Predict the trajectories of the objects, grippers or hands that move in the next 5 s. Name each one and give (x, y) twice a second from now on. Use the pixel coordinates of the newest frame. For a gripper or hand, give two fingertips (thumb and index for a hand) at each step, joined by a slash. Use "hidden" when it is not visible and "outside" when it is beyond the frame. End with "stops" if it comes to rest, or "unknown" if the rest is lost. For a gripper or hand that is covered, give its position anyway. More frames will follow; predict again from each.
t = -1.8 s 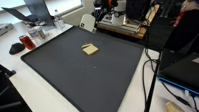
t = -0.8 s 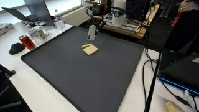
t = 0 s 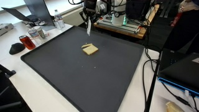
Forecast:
white dough scraper: (89, 28) (90, 28) (91, 29) (92, 30) (97, 35) (97, 36) (97, 38) (97, 40) (96, 43) (96, 44) (95, 44)
white VR controller: hidden hidden hidden hidden hidden hidden (192, 0) (190, 1) (187, 2) (185, 3) (183, 6)
human hand: outside outside outside outside outside outside outside (189, 1)/(182, 4) (186, 2)/(178, 6) (184, 3)/(176, 7) (183, 5)/(175, 10)
gripper: (87, 28)/(88, 28) (88, 27)/(89, 27) (84, 25)/(84, 25) (87, 28)/(88, 28) (92, 34)/(93, 34) (92, 34)/(92, 34) (92, 36)/(93, 36) (92, 38)/(93, 38) (92, 40)/(92, 40) (91, 41)/(91, 41) (91, 42)/(91, 42)

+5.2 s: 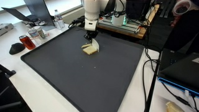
white dough scraper: (95, 45) (95, 45) (95, 45) (97, 46) (100, 48) (100, 48) (97, 47) (94, 47) (92, 46) (91, 46) (89, 45)
slice of bread: (90, 50) (90, 50) (90, 50) (92, 51) (94, 52) (94, 53) (92, 52) (90, 52) (88, 52) (86, 52) (85, 51)
white VR controller: (182, 7) (180, 11) (188, 11) (194, 9) (195, 8) (189, 8) (185, 7) (182, 7) (180, 7) (184, 4) (187, 2)
human hand: (182, 6)/(174, 11) (180, 9)/(173, 14) (187, 9)/(180, 14) (193, 7)/(185, 13) (193, 7)/(185, 13) (187, 6)/(179, 13) (184, 5)/(176, 12) (181, 5)/(172, 12) (179, 4)/(170, 12) (182, 3)/(174, 10) (185, 2)/(178, 7)
gripper: (91, 43)/(91, 42) (91, 43)/(91, 43) (91, 43)/(91, 43) (93, 44)/(93, 44) (96, 46)/(96, 45) (95, 46)/(95, 46) (93, 45)/(93, 45) (90, 45)/(90, 45) (88, 44)/(88, 44) (84, 44)/(85, 44) (84, 43)/(84, 43)

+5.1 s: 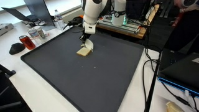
white dough scraper: (89, 45) (93, 44) (94, 40) (95, 31) (101, 23) (102, 23) (104, 23) (106, 25) (108, 30) (106, 37) (103, 43)
slice of bread: (84, 51) (87, 50) stops
white VR controller: (188, 1) (194, 0) hidden hidden hidden hidden hidden hidden hidden hidden hidden
human hand: (186, 1)/(179, 6) outside outside outside outside outside outside outside outside (197, 11)/(191, 16) (194, 10)/(189, 16)
gripper: (84, 43)/(84, 43) (87, 43)/(87, 43) (88, 39)/(88, 39) (90, 30)/(90, 30) (97, 23)/(98, 23) (100, 23)/(101, 23) (101, 23)/(102, 23) (104, 22)/(105, 23) (108, 27)/(109, 28) (108, 34)/(109, 35) (107, 40)/(107, 40)

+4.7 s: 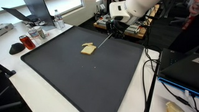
white dough scraper: (105, 40) (101, 44) (93, 44) (81, 45) (79, 46) (77, 46) (75, 45) (72, 43) (69, 42) (69, 39) (70, 35)
white VR controller: hidden hidden (177, 1) (162, 1) hidden hidden hidden hidden hidden hidden hidden
human hand: (197, 11)/(191, 16) (189, 7)/(183, 14) (182, 4)/(174, 11) outside outside outside outside outside outside outside outside
gripper: (108, 37)/(109, 38) (104, 41)/(105, 41) (96, 40)/(97, 40) (83, 40)/(83, 40) (82, 40)/(82, 40) (80, 40)/(81, 40) (78, 39)/(79, 39) (76, 38)/(77, 38) (74, 40)/(75, 40) (74, 37)/(75, 37) (77, 35)/(77, 35)

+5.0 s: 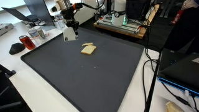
white dough scraper: (70, 35) (73, 32) (76, 30) (79, 27) (83, 26) (88, 28) (93, 29) (94, 32) (93, 37) (92, 40) (92, 43)
gripper: (77, 35)/(77, 35) (78, 33)/(79, 33) (82, 32)/(82, 32) (85, 30)/(85, 30) (88, 29)/(88, 29) (90, 29)/(91, 29) (95, 30)/(95, 30) (96, 31)/(96, 31) (95, 36)/(96, 36) (95, 40)/(95, 40) (94, 41)/(94, 41)

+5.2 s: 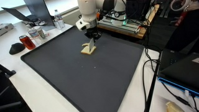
white dough scraper: (91, 45) (91, 46) (91, 47) (91, 47) (91, 48) (90, 48) (90, 49) (90, 52) (89, 50) (90, 47) (91, 47)
white VR controller: (180, 4) (178, 4) (178, 6) (176, 9) (172, 12) (168, 15) (172, 18) (170, 15) (170, 8) (177, 10) (179, 13)
human hand: (182, 2)/(175, 6) (181, 2)/(173, 6) (181, 3)/(173, 7) (179, 5)/(170, 9) (175, 8)/(167, 11) (172, 10)/(164, 13) (175, 13)/(165, 18) (174, 11)/(164, 14) (173, 5)/(164, 8) (178, 6)/(168, 11) (181, 8)/(171, 14)
gripper: (94, 42)/(94, 42) (94, 43)/(94, 43) (93, 43)/(94, 43) (94, 44)/(94, 44) (93, 44)/(94, 44) (93, 44)/(93, 44) (92, 45)/(93, 45) (91, 47)/(92, 47) (90, 46)/(91, 46) (90, 42)/(90, 42) (90, 41)/(90, 41)

